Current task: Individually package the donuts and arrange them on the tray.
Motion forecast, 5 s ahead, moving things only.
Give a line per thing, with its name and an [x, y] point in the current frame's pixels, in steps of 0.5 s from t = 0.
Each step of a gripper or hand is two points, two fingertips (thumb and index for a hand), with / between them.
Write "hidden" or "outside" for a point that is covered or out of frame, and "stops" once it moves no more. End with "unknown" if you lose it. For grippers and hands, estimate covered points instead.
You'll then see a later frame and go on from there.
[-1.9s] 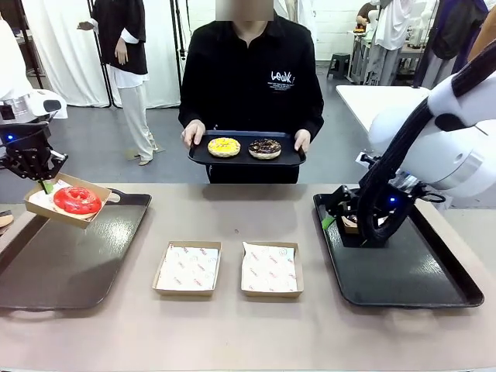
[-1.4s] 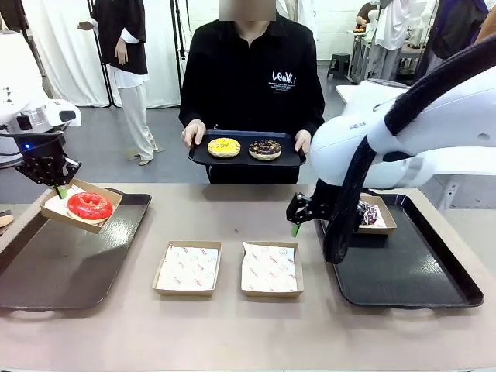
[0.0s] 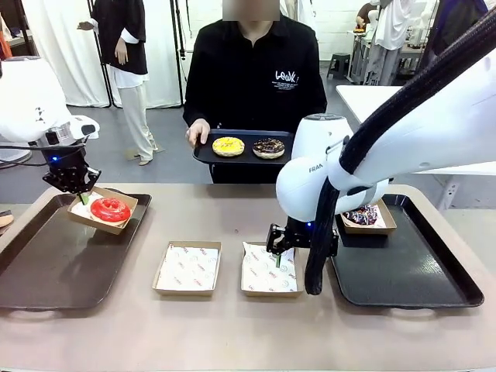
paper-lined cardboard box: [103, 210] [109, 211] [112, 212] [112, 213] [112, 215] stops
paper-lined cardboard box: [271, 270] [271, 270] [271, 270] [271, 270] [271, 270] [271, 270] [270, 269] [268, 267] [268, 234] [267, 201] [267, 175]
hand on the left: [203, 143]/[193, 147] [202, 143]/[192, 147] [202, 143]/[192, 147] [202, 143]/[191, 147] [202, 143]/[191, 148] [202, 144]/[191, 148] [201, 143]/[191, 148] [201, 141]/[190, 146] [226, 140]/[218, 148] [251, 138]/[246, 150] [273, 141]/[269, 151]
robot's left gripper: [84, 203]/[83, 203] [90, 203]/[89, 203] [95, 206]/[94, 206] [95, 208]/[95, 208] [101, 208]/[88, 208] [105, 206]/[81, 207] [108, 203]/[76, 203] [107, 199]/[74, 202] [54, 168]/[30, 189] outside outside
robot's right gripper: [316, 269]/[278, 265] [318, 271]/[280, 269] [318, 270]/[279, 269] [317, 270]/[279, 269] [308, 271]/[286, 270] [305, 271]/[289, 271] [297, 271]/[297, 271] [296, 268]/[296, 268] [294, 216]/[293, 216] [294, 180]/[293, 180] [294, 171]/[294, 171]

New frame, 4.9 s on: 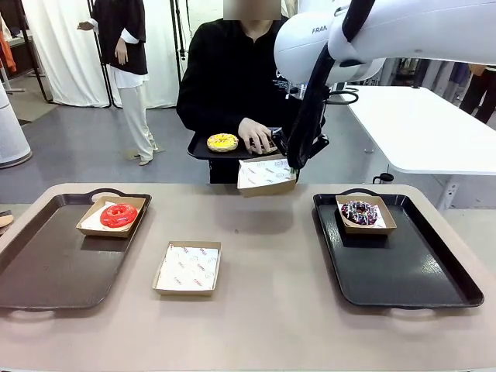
paper-lined cardboard box: [267, 175] [267, 174] [267, 174] [267, 175] [267, 176] [272, 175] [328, 177] [379, 197] [382, 216] [377, 222] [377, 222]
chocolate sprinkled donut: [263, 144] [257, 137] [262, 161] [264, 172] [264, 173] [269, 174] [322, 177] [372, 197] [375, 217] [370, 223] [370, 223]
yellow sprinkled donut: [222, 143] [223, 143] [225, 144] [225, 145] [219, 146] [212, 146] [205, 146] [207, 146] [217, 146] [224, 145] [227, 144]
small black serving tray: [245, 144] [245, 144] [247, 145] [248, 146] [242, 146] [234, 147] [229, 147] [231, 147] [241, 147] [248, 147] [250, 146]
hand on the left: [270, 137]/[268, 151] [270, 134]/[261, 143] [277, 152]/[271, 160] [272, 158]/[264, 171] [213, 144]/[206, 151] [183, 139]/[176, 144] [176, 139]/[169, 144] [178, 139]/[171, 144] [188, 139]/[181, 143] [194, 138]/[188, 142] [197, 137]/[191, 141]
hand on the right: outside outside outside outside outside [281, 147]/[289, 150] [278, 147]/[287, 150] [280, 148]/[290, 151] [290, 148]/[300, 151] [297, 148]/[306, 151] [300, 148]/[308, 151]
robot's left gripper: outside outside outside outside outside outside outside [48, 154]/[27, 169] [121, 199]/[92, 201] [146, 221]/[114, 218] [162, 243]/[130, 233]
robot's right gripper: [293, 172]/[293, 172] [294, 171]/[293, 171] [293, 170]/[293, 169] [293, 170]/[293, 169] [293, 170]/[293, 169] [293, 169]/[293, 169] [353, 162]/[352, 162] [418, 189]/[417, 189] [408, 214]/[408, 213] [402, 217]/[402, 217] [403, 217]/[403, 217]

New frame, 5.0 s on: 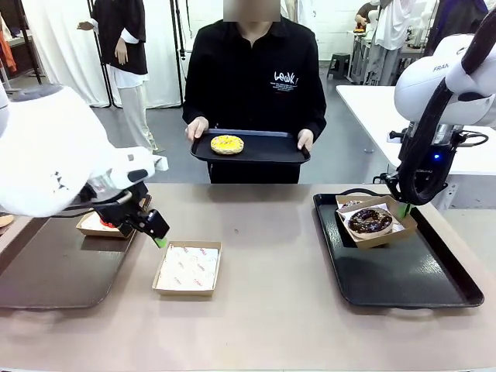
paper-lined cardboard box: [377, 222] [377, 222] [377, 222] [377, 222] [376, 225] [379, 237] [382, 246] [383, 251] [385, 256] [387, 260] [388, 262]
chocolate sprinkled donut: [370, 223] [370, 223] [370, 223] [370, 223] [370, 227] [372, 238] [375, 246] [377, 251] [379, 256] [380, 260] [381, 262]
robot's left gripper: [162, 243]/[130, 233] [173, 260]/[137, 253] [175, 264]/[137, 260] [175, 263]/[138, 259] [175, 263]/[137, 260] [177, 263]/[138, 266] [179, 266]/[140, 270] [181, 269]/[142, 273] [182, 269]/[143, 272] [168, 270]/[158, 270] [164, 270]/[162, 270]
robot's right gripper: [403, 217]/[403, 217] [403, 217]/[403, 217] [403, 217]/[403, 217] [403, 217]/[403, 217] [403, 218]/[402, 218] [406, 235]/[405, 235] [409, 248]/[408, 248] [414, 252]/[413, 252] [414, 255]/[414, 254] [422, 256]/[408, 254] [435, 255]/[397, 251]

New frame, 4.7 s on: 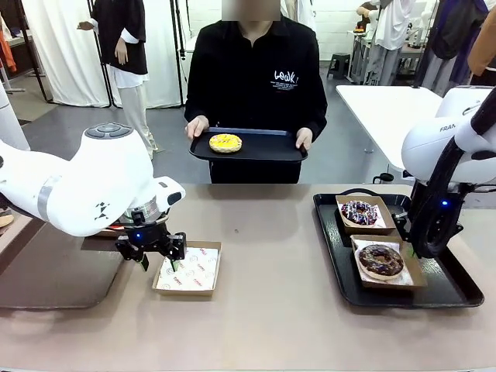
paper-lined cardboard box: [188, 269] [187, 269] [187, 267] [193, 250] [199, 225] [204, 201] [208, 178] [212, 170] [214, 175] stops
yellow sprinkled donut: [226, 143] [226, 143] [226, 143] [226, 144] [225, 144] [224, 143] [223, 142] [222, 119] [221, 151] [220, 174] [219, 177]
hand on the left: [196, 136]/[190, 140] [196, 136]/[190, 140] [197, 136]/[190, 140] [197, 136]/[191, 141] [206, 137]/[200, 142] [220, 138]/[215, 144] [234, 140]/[230, 145] [239, 115]/[232, 119] [242, 145]/[236, 156] [233, 146]/[229, 157] [212, 131]/[207, 137]
robot's left gripper: [176, 268]/[149, 268] [168, 269]/[158, 269] [164, 268]/[163, 268] [167, 255]/[166, 255] [176, 211]/[176, 211] [179, 171]/[179, 171] [182, 169]/[181, 169] [185, 166]/[185, 166] [188, 172]/[187, 172] stops
robot's right gripper: [430, 256]/[401, 253] [437, 255]/[397, 250] [439, 255]/[396, 250] [448, 234]/[410, 224] [480, 196]/[469, 165] [488, 222]/[487, 189] outside outside stops

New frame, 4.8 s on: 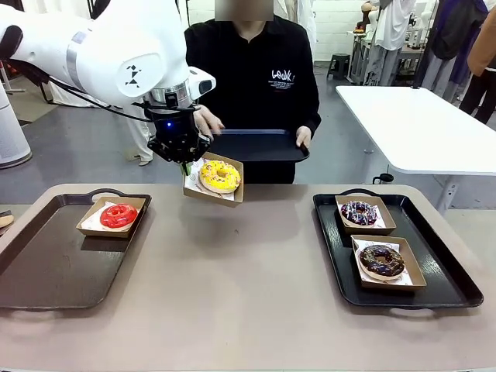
paper-lined cardboard box: [214, 178] [212, 180] [153, 184] [69, 205] [33, 216] [30, 217] [34, 227] [39, 238] [45, 247] [49, 253] [48, 257]
yellow sprinkled donut: [219, 177] [218, 178] [164, 184] [79, 206] [40, 218] [37, 220] [42, 229] [48, 240] [55, 250] [59, 255] [57, 259]
small black serving tray: [250, 146] [240, 148] [234, 148] [243, 148] [276, 141] [318, 129] [348, 125] [376, 123] [399, 124] [412, 131] [420, 138]
hand on the left: [223, 127]/[219, 134] [195, 137]/[189, 142] [181, 141]/[174, 146] [187, 141]/[182, 148] [222, 138]/[222, 147] [275, 130]/[277, 139] [323, 131]/[322, 139] [369, 134]/[364, 141] [404, 140]/[398, 145] [420, 147]/[414, 153] [428, 153]/[428, 160]
hand on the right: [298, 145]/[307, 148] [288, 149]/[298, 151] [283, 149]/[293, 152] [291, 145]/[299, 147] [314, 132]/[322, 135] [339, 117]/[349, 117] [351, 111]/[361, 110] [360, 108]/[369, 105] [368, 108]/[376, 107] [378, 116]/[385, 116] [390, 122]/[394, 119]
robot's left gripper: [188, 172]/[187, 172] [188, 172]/[187, 172] [143, 168]/[142, 168] [23, 207]/[23, 207] outside outside outside [2, 235]/[1, 235] [17, 241]/[16, 241] [23, 248]/[22, 248] [36, 248]/[4, 247]

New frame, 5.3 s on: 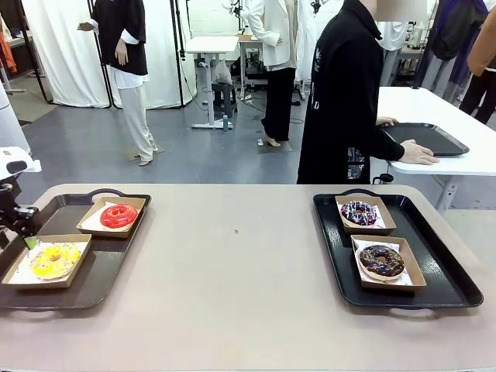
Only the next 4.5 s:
robot's left gripper: [31, 248]/[8, 247] [31, 245]/outside [2, 199]/outside outside outside outside outside stops

